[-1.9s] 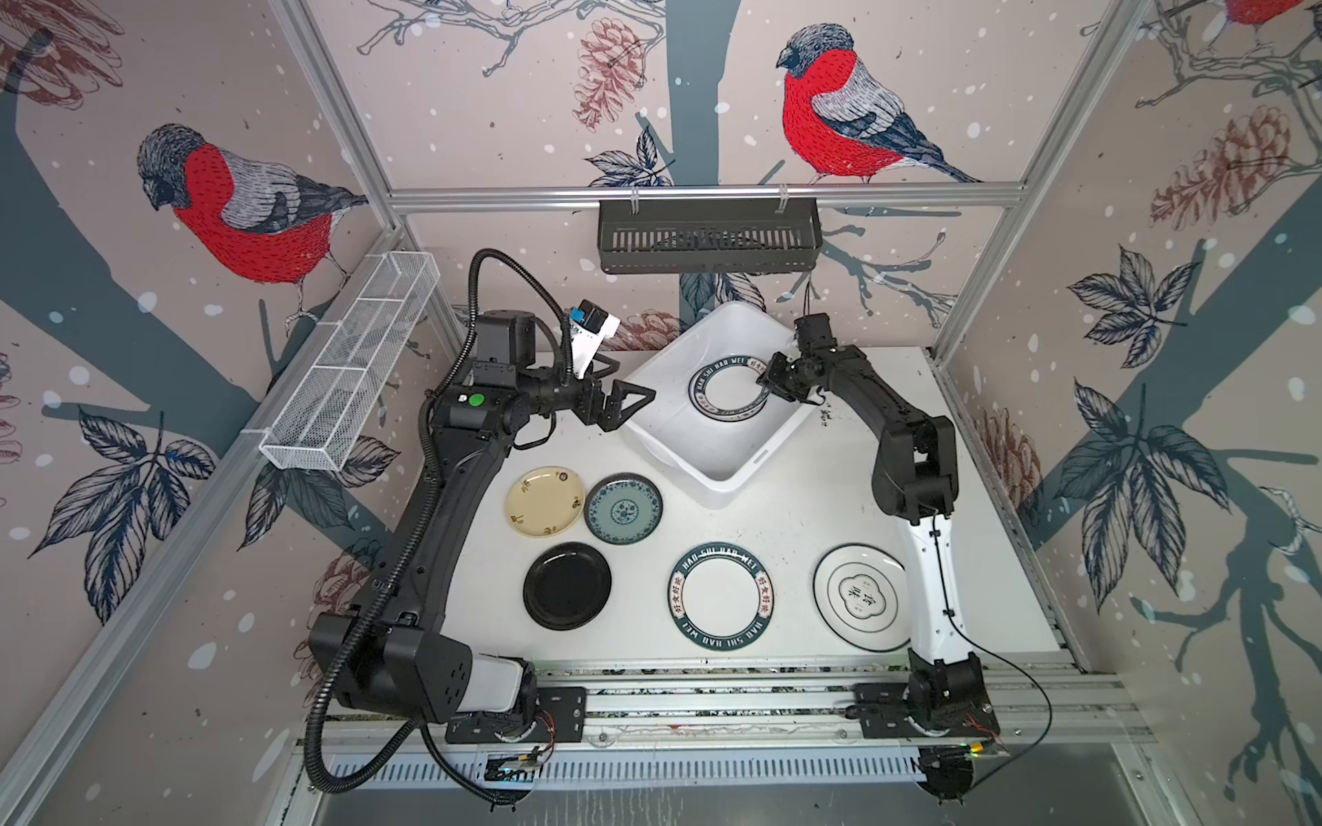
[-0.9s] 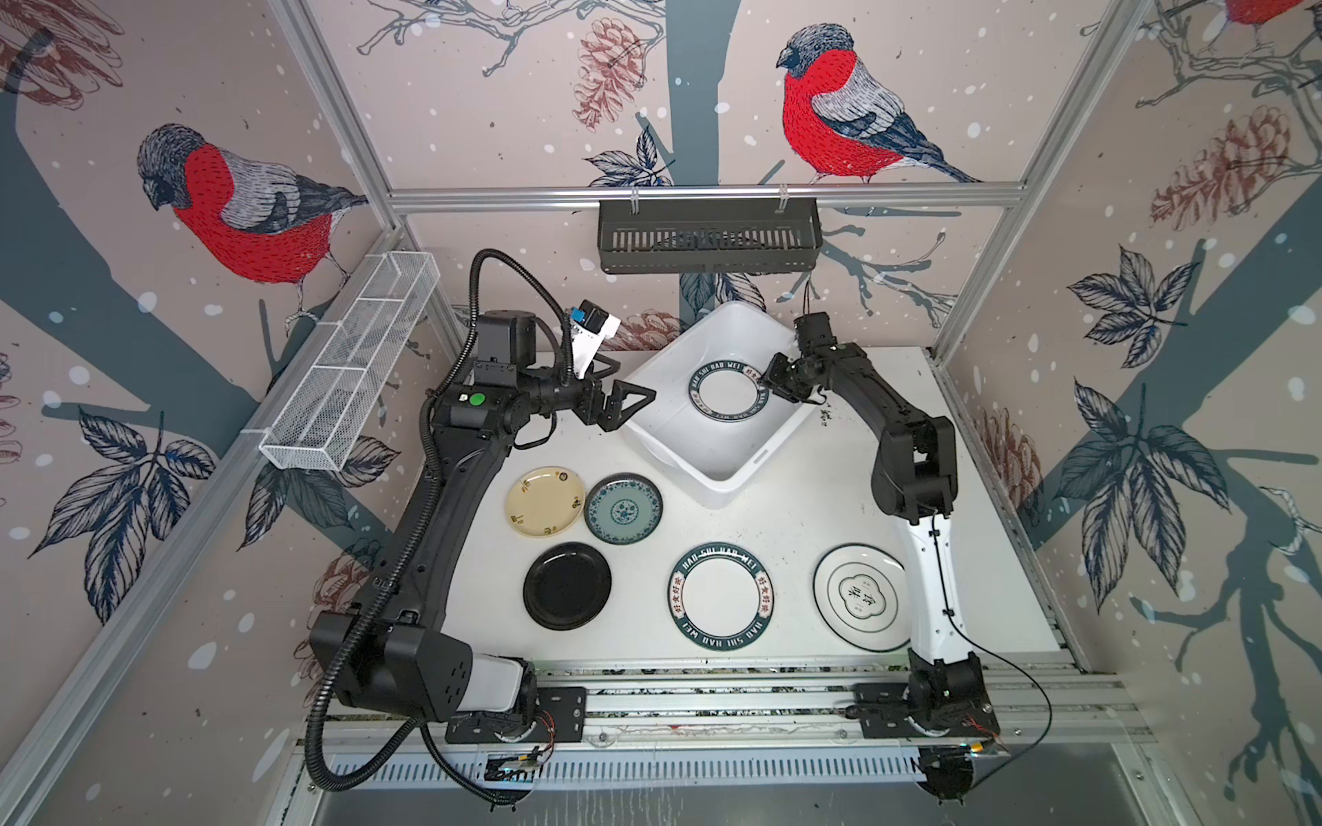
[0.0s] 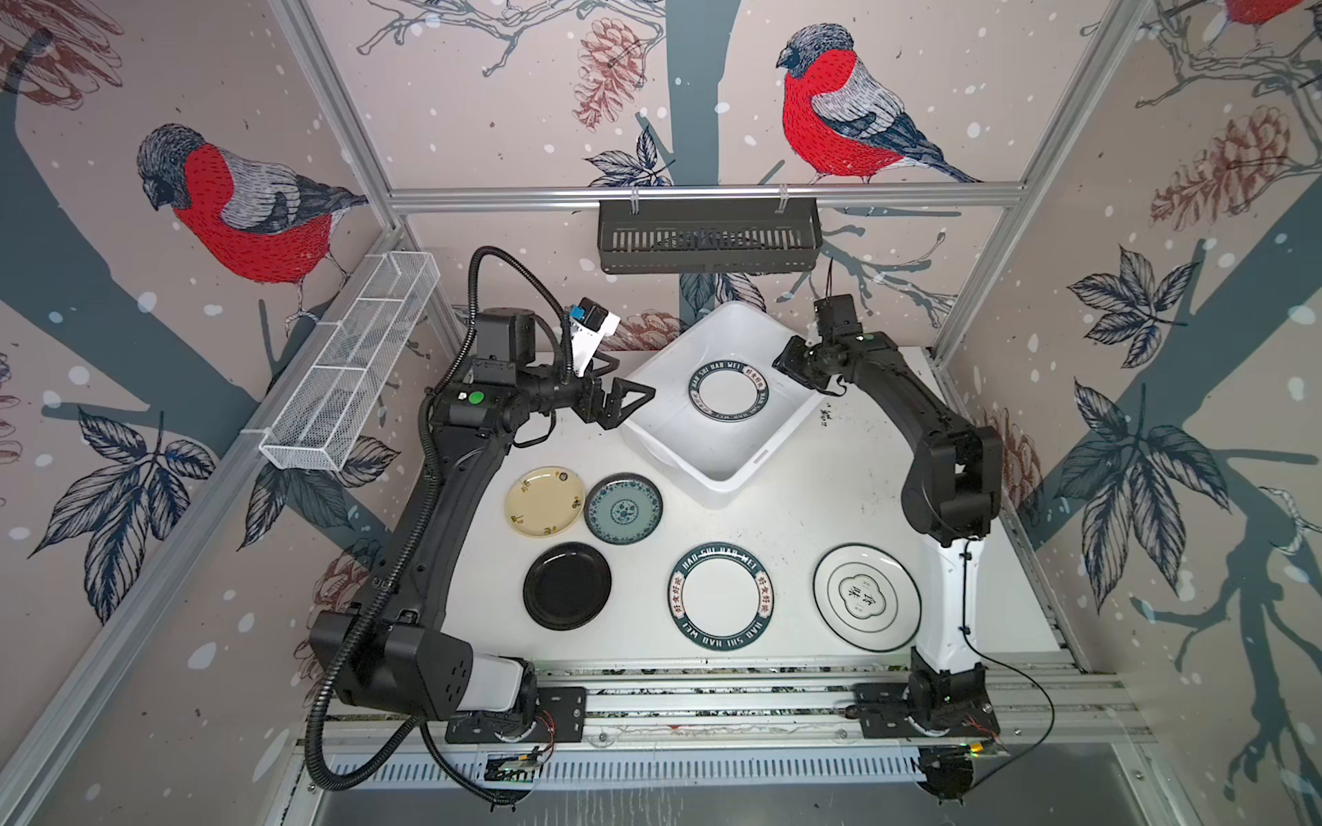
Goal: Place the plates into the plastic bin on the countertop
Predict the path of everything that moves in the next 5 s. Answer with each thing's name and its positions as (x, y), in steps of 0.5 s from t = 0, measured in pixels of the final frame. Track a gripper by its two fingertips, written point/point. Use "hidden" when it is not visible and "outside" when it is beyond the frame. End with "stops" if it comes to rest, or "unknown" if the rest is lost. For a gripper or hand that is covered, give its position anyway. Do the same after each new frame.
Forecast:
white plate with thin dark rings: (866, 597) (866, 597) (866, 597) (866, 597) (866, 597) (864, 596) (849, 578) (821, 549) (806, 536) stops
robot's left gripper: (619, 363)/(653, 392) (617, 364)/(651, 396) (631, 378)/(662, 410) (666, 393)/(694, 431) (675, 397)/(701, 436) stops
robot's right gripper: (774, 363)/(788, 372) (830, 389)/(850, 402) (897, 505)/(930, 536) (911, 558)/(949, 599) (897, 590)/(933, 634) (884, 595)/(915, 640) (870, 578)/(895, 620) (844, 539)/(861, 572) (836, 539)/(850, 560) stops

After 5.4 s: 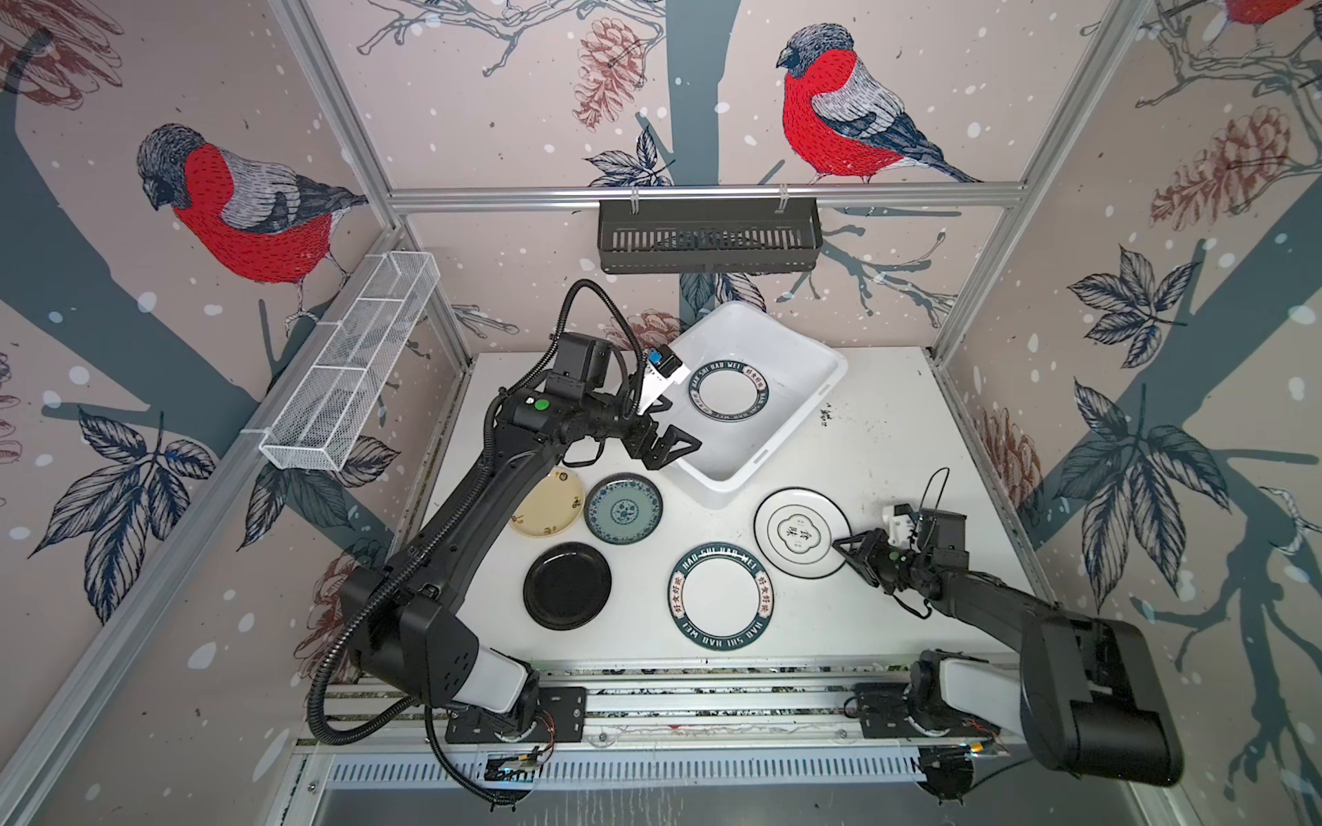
white plate with thin dark rings: (801, 533) (804, 531) (820, 525) (843, 507) (858, 470) (858, 421) (809, 368) (764, 361) (741, 363) (732, 372) (731, 379)
robot's right gripper: (835, 551)/(841, 560) (840, 556)/(842, 559) (851, 549)/(852, 551) (878, 530)/(879, 532) (901, 500)/(901, 502) (904, 443)/(905, 444) (846, 382)/(847, 384) (797, 369)/(798, 370) (769, 365)/(770, 366) (763, 370)/(764, 371) (762, 376)/(763, 377)

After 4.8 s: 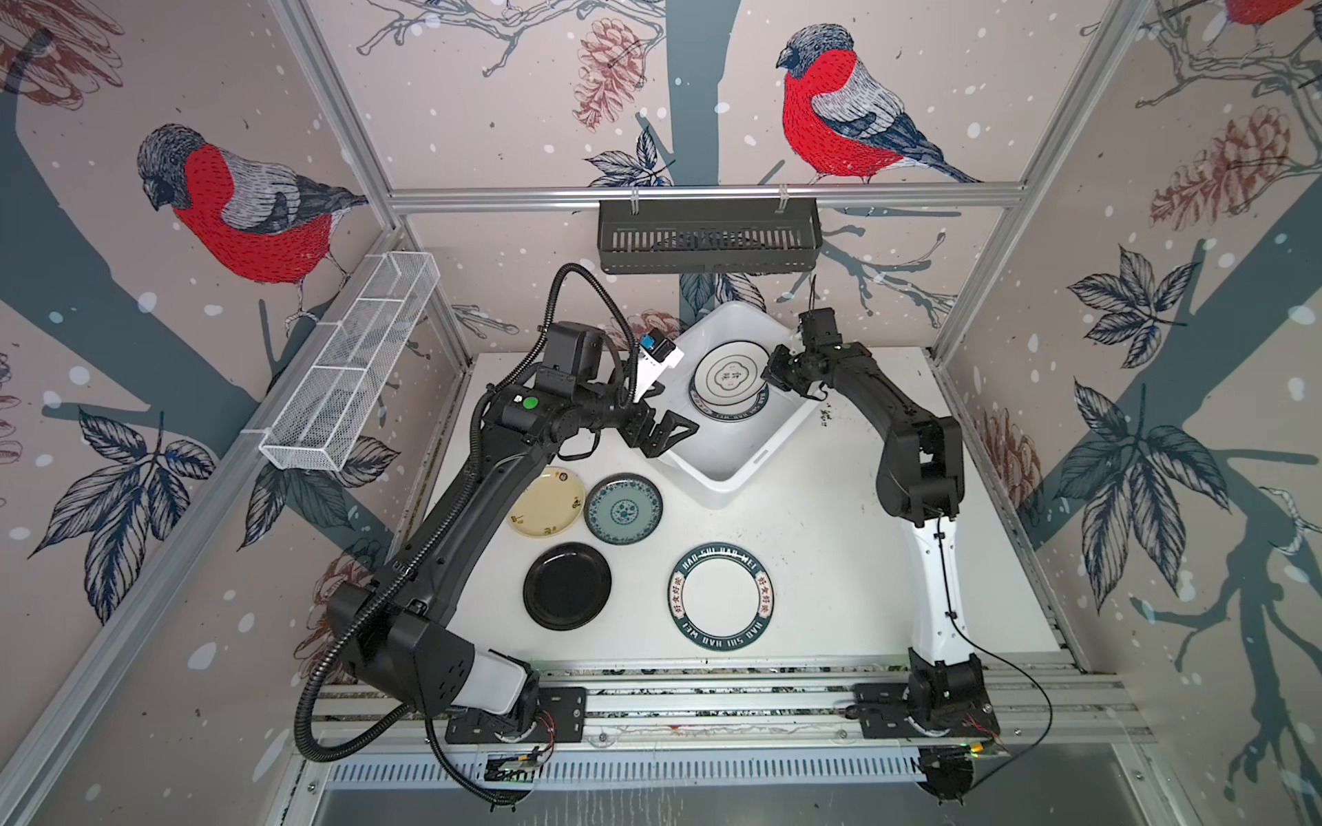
robot's right gripper: (761, 375)/(763, 376) (763, 382)/(764, 383) (761, 381)/(765, 384) (760, 381)/(766, 385) (759, 381)/(766, 387) (759, 381)/(767, 387) (757, 387)/(768, 395) (755, 387)/(767, 396) (763, 374)/(774, 381) (797, 405)/(807, 410) (787, 533)/(799, 539)

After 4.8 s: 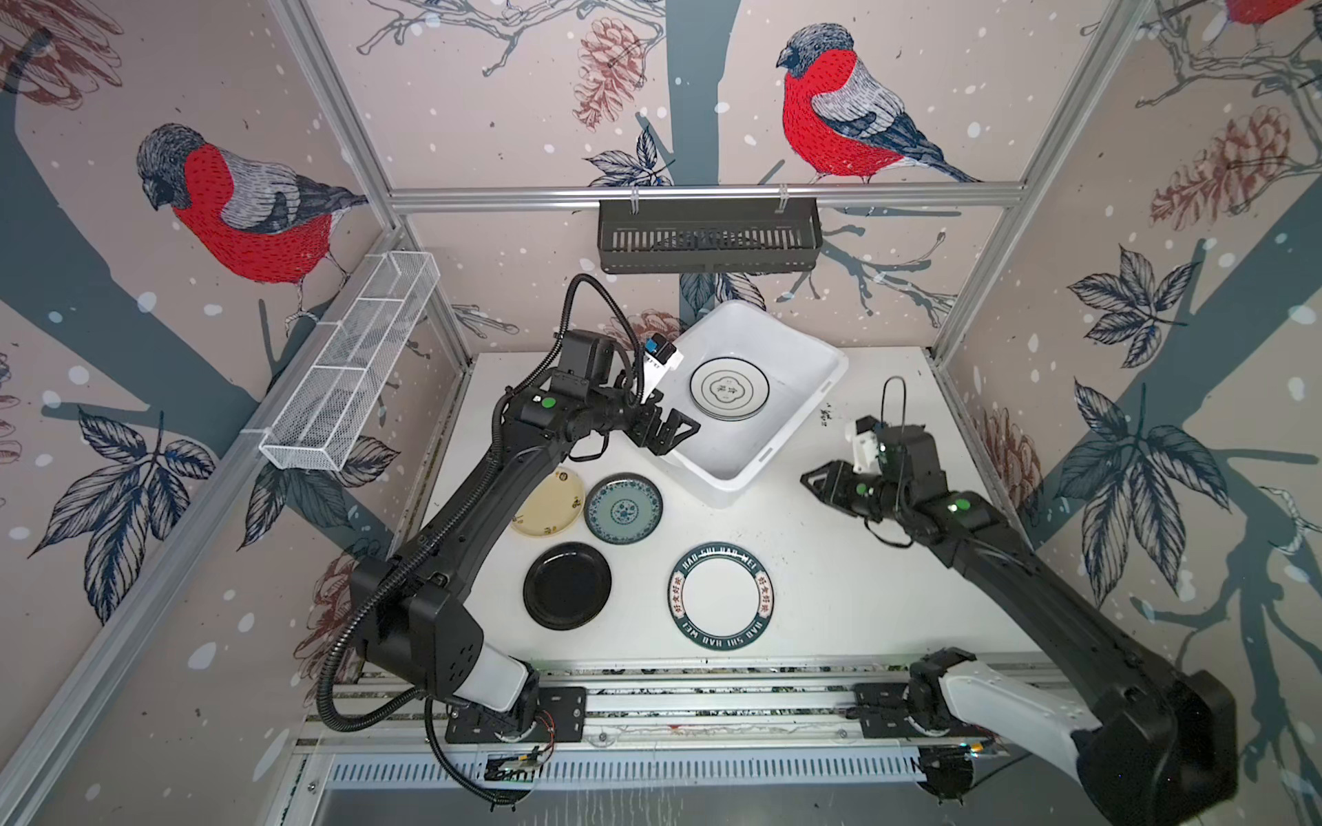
green-rimmed lettered plate: (721, 595) (721, 595) (721, 595) (718, 595) (712, 588) (724, 578) (745, 568) (773, 557) (801, 544) (837, 518) (856, 491)
robot's right gripper: (802, 480)/(813, 485) (777, 578)/(789, 582) (763, 589)/(775, 594) (756, 587)/(766, 590) (755, 585)/(758, 586) (766, 575)/(768, 576) (791, 568)/(793, 569) (820, 556)/(822, 557) (846, 549)/(848, 550) (882, 531)/(884, 532) (900, 508)/(902, 509)

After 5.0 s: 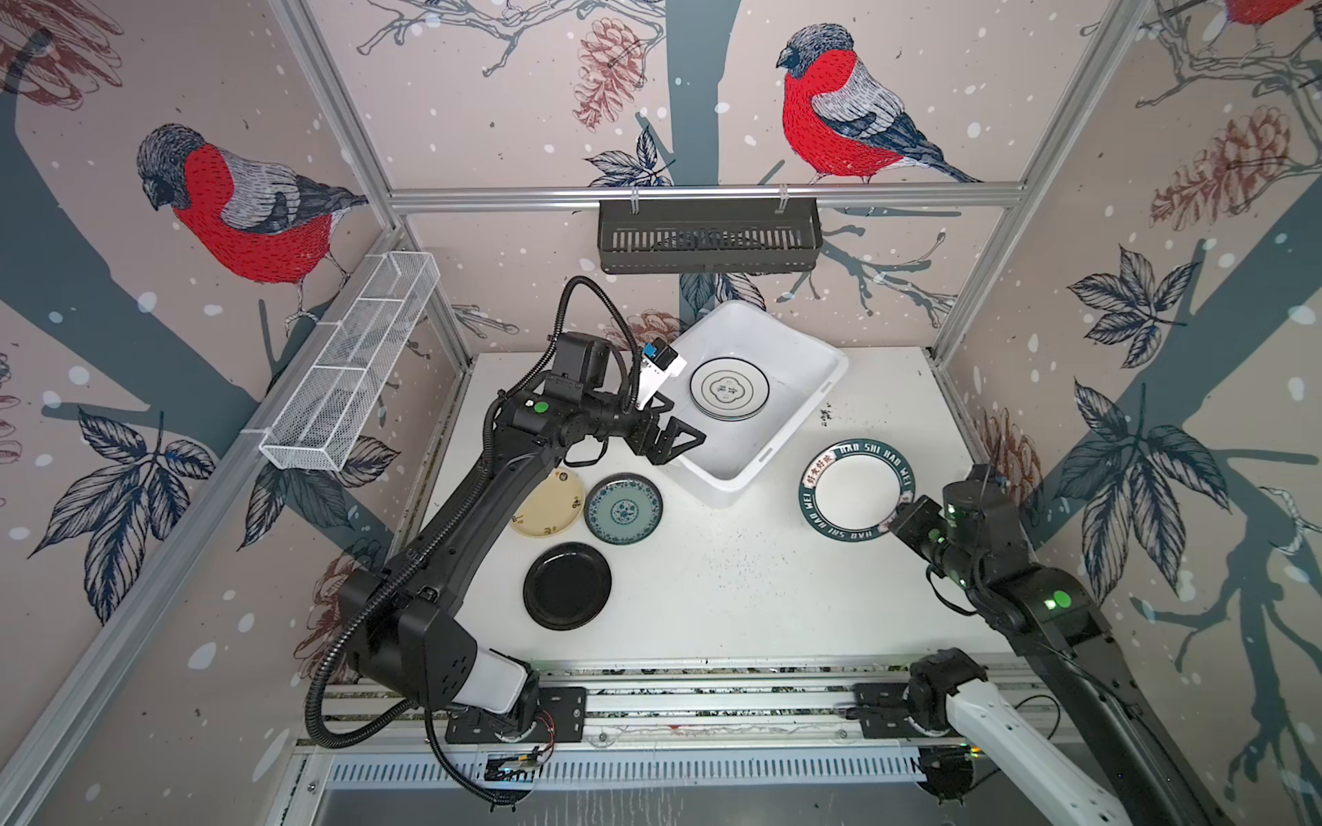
green-rimmed lettered plate: (857, 489) (839, 427) (790, 379) (749, 359) (733, 360) (732, 365) (731, 368) (735, 374) stops
robot's right gripper: (901, 506)/(902, 508) (892, 454)/(894, 455) (832, 385)/(833, 386) (786, 361)/(787, 362) (766, 356)/(767, 357) (766, 363)/(767, 364) (765, 364)/(766, 365) (769, 369)/(770, 370) stops

